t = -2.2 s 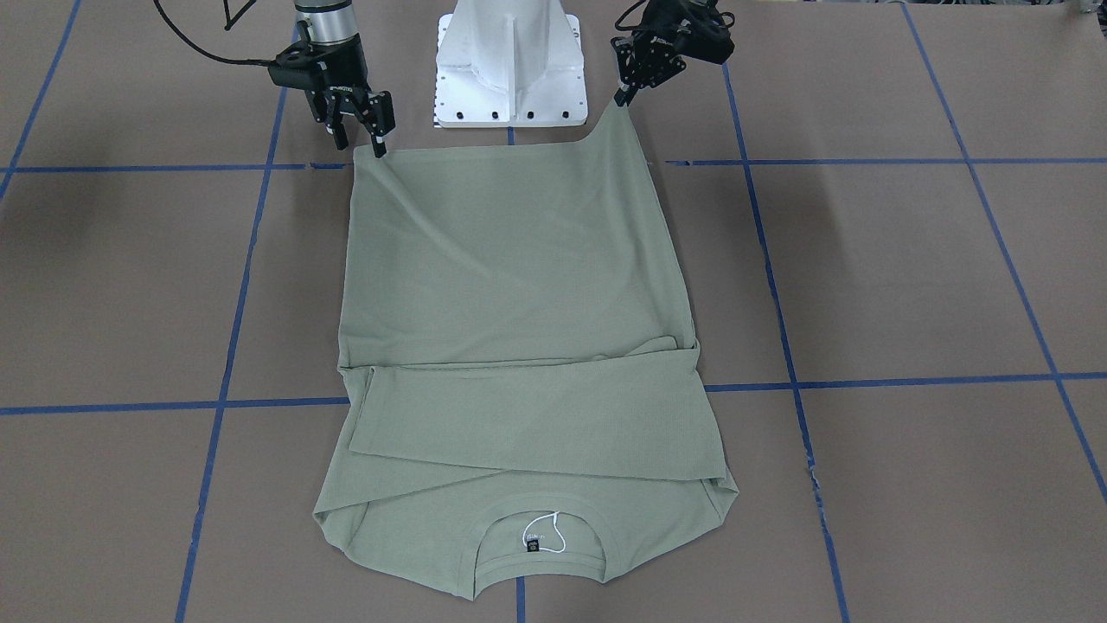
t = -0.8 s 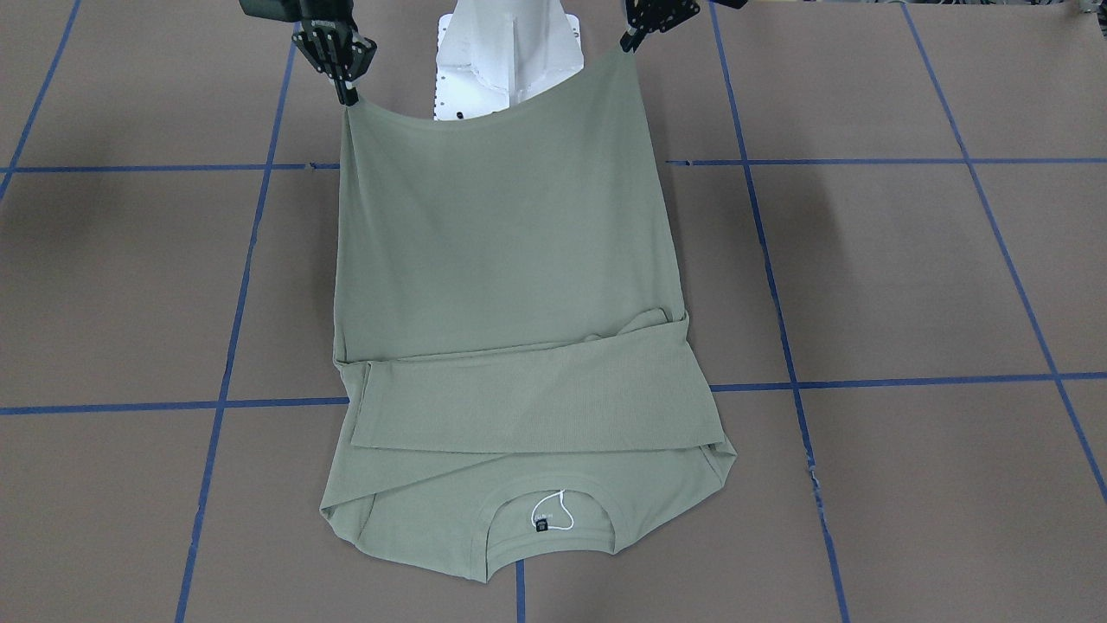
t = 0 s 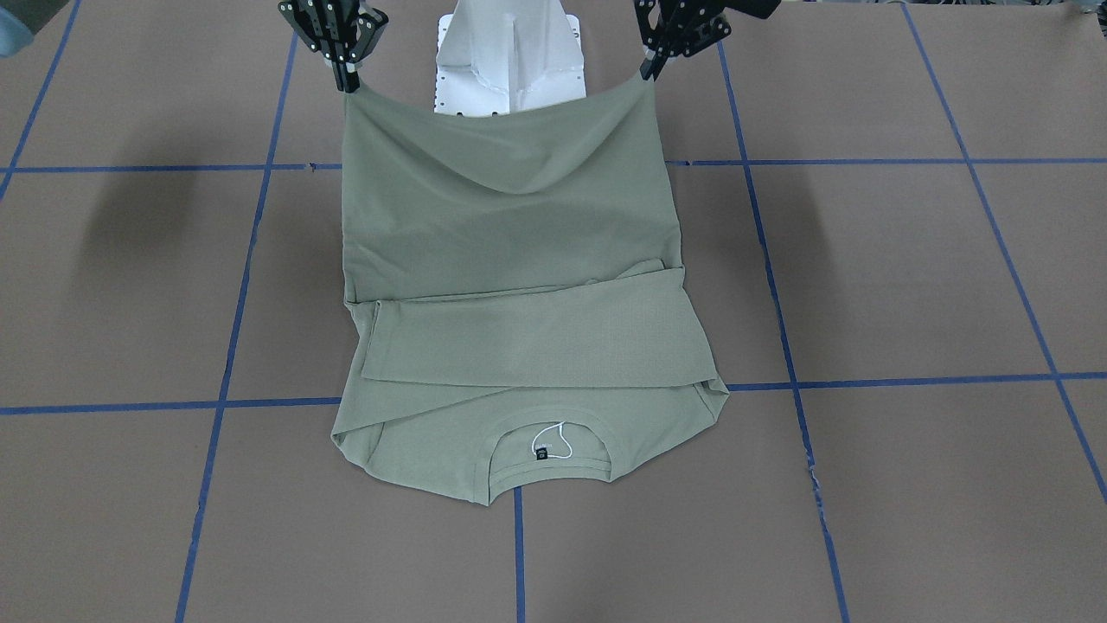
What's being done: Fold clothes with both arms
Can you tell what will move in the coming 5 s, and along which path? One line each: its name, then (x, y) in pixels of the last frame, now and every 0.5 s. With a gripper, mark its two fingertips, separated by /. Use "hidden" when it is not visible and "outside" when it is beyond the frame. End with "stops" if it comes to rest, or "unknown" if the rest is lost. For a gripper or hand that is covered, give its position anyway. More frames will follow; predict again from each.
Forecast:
green long-sleeve shirt: (522, 299) (524, 338) (529, 352) (533, 360) stops
robot's left gripper: (647, 72)/(645, 72) (686, 201)/(684, 201) (727, 290)/(725, 290) (731, 374)/(729, 374) (736, 398)/(734, 398) (733, 399)/(731, 399) (748, 378)/(701, 371) (733, 291)/(675, 278) (700, 261)/(662, 254) (685, 255)/(657, 250) (675, 253)/(669, 252)
robot's right gripper: (353, 93)/(350, 93) (380, 235)/(376, 234) (364, 317)/(360, 316) (377, 392)/(374, 390) (356, 420)/(352, 419) (352, 439)/(347, 437) (375, 436)/(326, 425) (378, 411)/(309, 403) stops

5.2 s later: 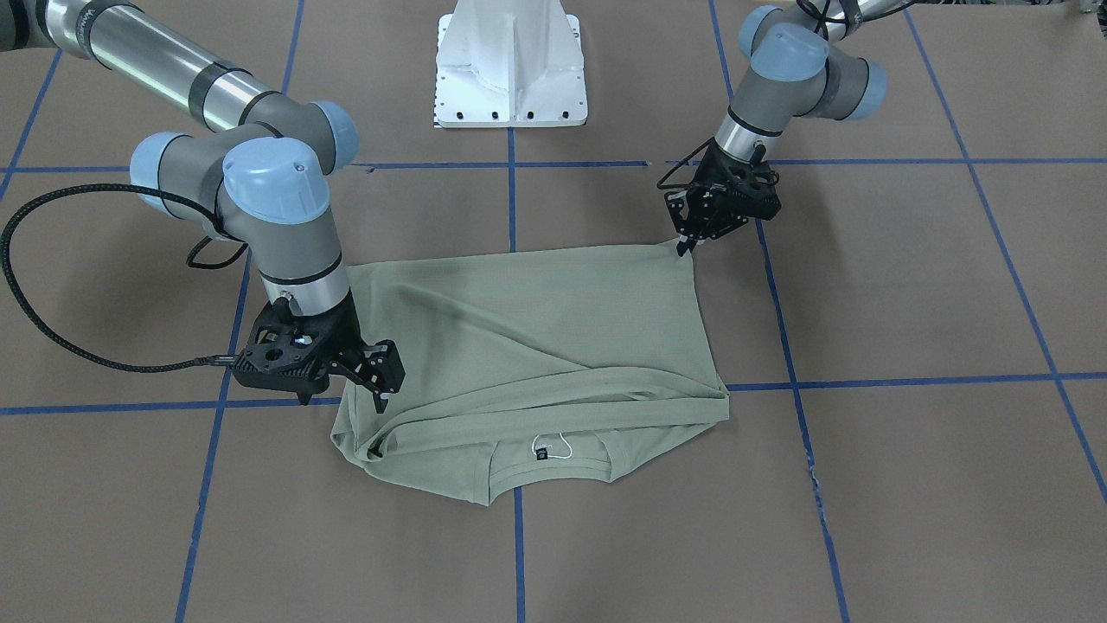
green long-sleeve shirt: (533, 360) (588, 398) (644, 436) (690, 468) (700, 474) (707, 478) (707, 478) (707, 478) (707, 478) (707, 478) (699, 472)
robot's left gripper: (680, 255)/(679, 254) (762, 311)/(761, 311) (828, 452)/(827, 452) (918, 570)/(914, 569) (931, 543)/(872, 527) (927, 490)/(849, 469) (914, 483)/(838, 463) (906, 480)/(832, 460) stops
robot's right gripper: (380, 408)/(311, 401) (383, 407)/(314, 399) (392, 397)/(322, 391) (399, 392)/(330, 387) (461, 387)/(393, 382) (546, 415)/(489, 405) (553, 423)/(508, 413) (546, 412)/(510, 402) (542, 407)/(513, 398) (537, 403)/(520, 398) (529, 386)/(527, 385)

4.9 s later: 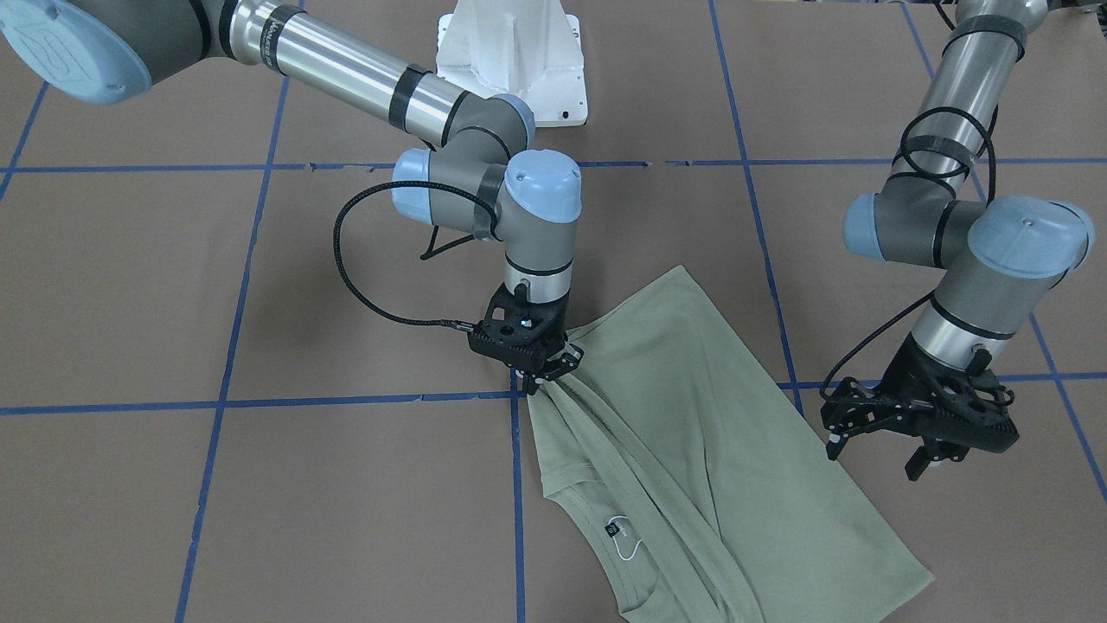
green long-sleeve shirt: (707, 478) (660, 444) (600, 387) (550, 339) stops
robot's right gripper: (530, 391)/(529, 390) (494, 328)/(492, 328) (435, 216)/(433, 216) (441, 183)/(439, 182) (457, 193)/(423, 189) (495, 228)/(436, 226) (487, 231)/(460, 233) (485, 223)/(463, 225) stops

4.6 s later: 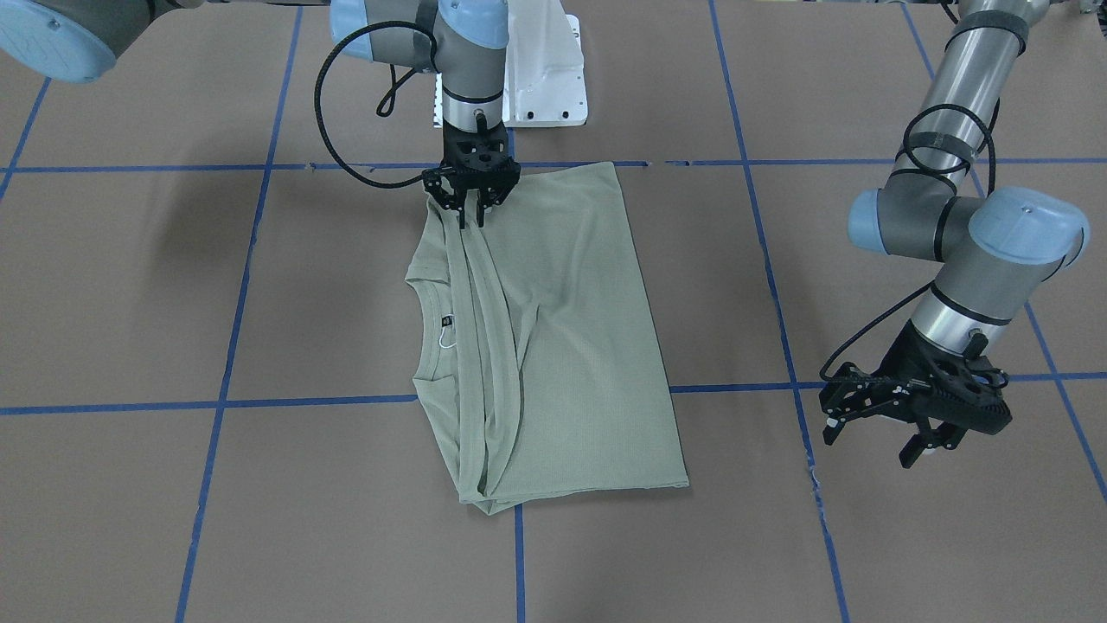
robot's left gripper: (899, 463)/(828, 441) (899, 463)/(828, 441) (898, 463)/(828, 441) (899, 463)/(828, 441) (896, 462)/(825, 440) (892, 461)/(822, 438) (848, 433)/(783, 414) (728, 289)/(675, 270) (651, 202)/(605, 193) (623, 174)/(586, 174) (619, 167)/(584, 169)
robot's right gripper: (479, 225)/(462, 226) (478, 226)/(463, 227) (468, 222)/(468, 222) (454, 225)/(454, 225) (410, 225)/(410, 225) (426, 213)/(408, 212) (461, 194)/(402, 196) (454, 186)/(397, 190) stops

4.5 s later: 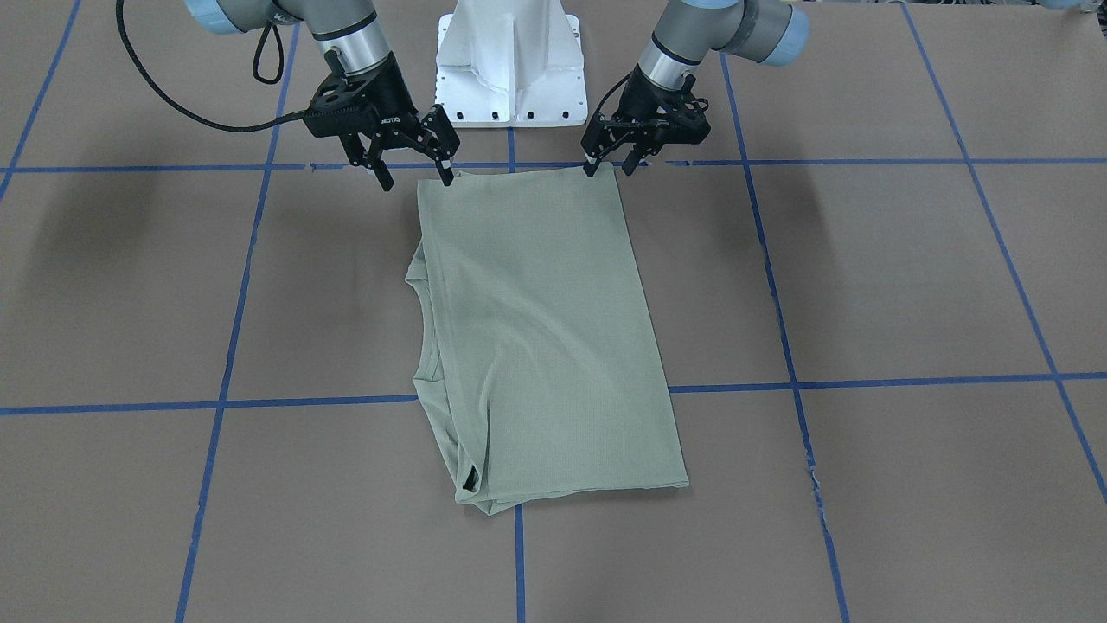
robot's left gripper: (623, 174)/(586, 174) (619, 167)/(585, 169) (613, 168)/(581, 171) (610, 170)/(579, 173) (595, 173)/(582, 174) (587, 171)/(584, 172) (583, 169)/(580, 169) (582, 167)/(580, 168) (582, 167)/(580, 167) (581, 166)/(579, 166) (575, 149)/(573, 149)
robot's right gripper: (448, 185)/(393, 190) (447, 186)/(392, 191) (447, 187)/(392, 191) (447, 187)/(392, 191) (446, 190)/(391, 194) (452, 202)/(404, 193) (468, 208)/(422, 195) (474, 203)/(428, 191) (471, 210)/(429, 198) (464, 212)/(450, 207) (462, 202)/(458, 201)

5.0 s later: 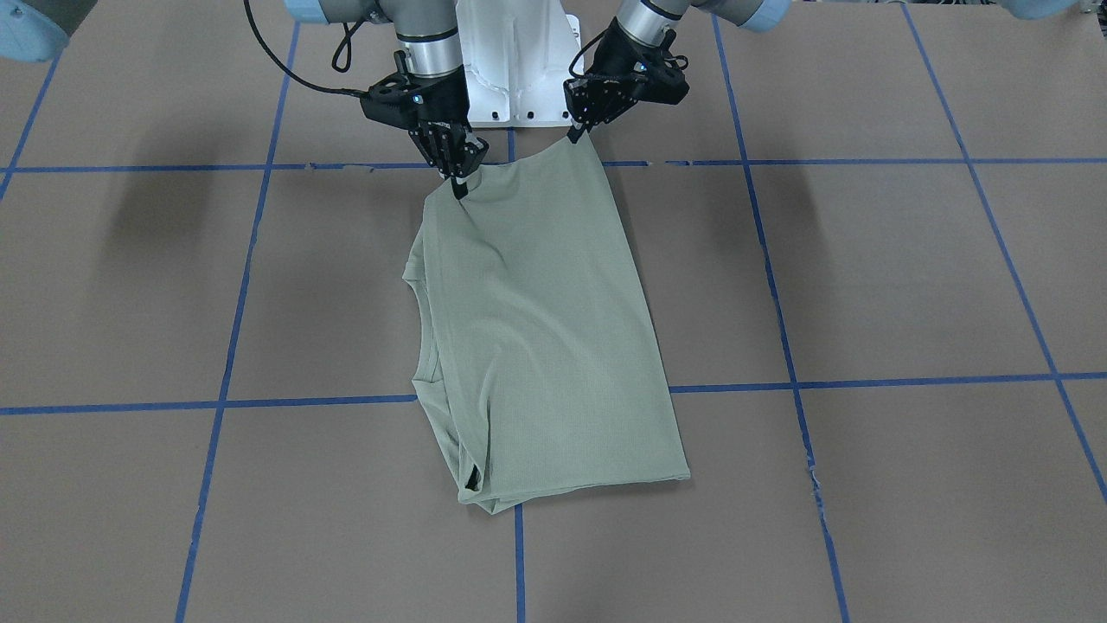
green long-sleeve shirt: (543, 332) (537, 322) (531, 311) (525, 300) (522, 308) (521, 315) stops
robot's left gripper: (574, 145)/(572, 144) (575, 84)/(572, 83) (580, 61)/(577, 61) (583, 170)/(580, 170) (603, 259)/(600, 259) (619, 307)/(615, 307) (626, 317)/(610, 317) (678, 326)/(614, 320) (685, 328)/(620, 320) stops
robot's right gripper: (461, 198)/(456, 196) (434, 127)/(429, 125) (442, 121)/(437, 120) (469, 224)/(464, 222) (481, 301)/(475, 299) (471, 338)/(466, 335) (468, 356)/(441, 345) (485, 349)/(428, 329) (519, 300)/(462, 288) (516, 308)/(459, 297) (489, 375)/(430, 357)

